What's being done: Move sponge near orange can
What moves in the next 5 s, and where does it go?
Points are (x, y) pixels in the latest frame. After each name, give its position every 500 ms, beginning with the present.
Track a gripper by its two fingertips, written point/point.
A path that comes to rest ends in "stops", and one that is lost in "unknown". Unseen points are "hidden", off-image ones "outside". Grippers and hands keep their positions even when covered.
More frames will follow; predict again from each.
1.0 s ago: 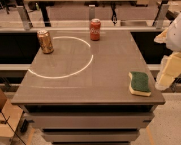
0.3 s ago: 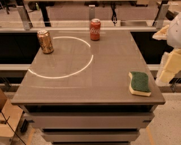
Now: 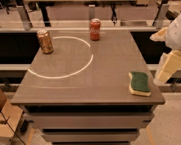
green and yellow sponge: (140, 84) (140, 84) (140, 84) (140, 84) (140, 84) (140, 84) (139, 84) (137, 78) (132, 62) (130, 59) (122, 56)
white gripper with yellow padded fingers: (156, 82)/(151, 38) (151, 88)/(147, 47) (148, 92)/(145, 52) (144, 93)/(143, 56) (139, 96)/(140, 61) (135, 96)/(136, 70) (134, 94)/(134, 72) (132, 88)/(133, 66) (127, 72)/(129, 50) (124, 69)/(127, 48) (116, 64)/(120, 45)

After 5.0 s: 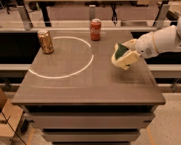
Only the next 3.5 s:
green and yellow sponge: (122, 56) (104, 43) (87, 37) (74, 36) (65, 40) (58, 43) (61, 49) (64, 54)
white gripper with yellow padded fingers: (116, 64)/(120, 45) (98, 51)/(103, 33) (81, 45)/(87, 27) (67, 44)/(73, 26) (58, 47)/(64, 30) (51, 49)/(57, 34) (50, 51)/(59, 39) (49, 53)/(61, 42)

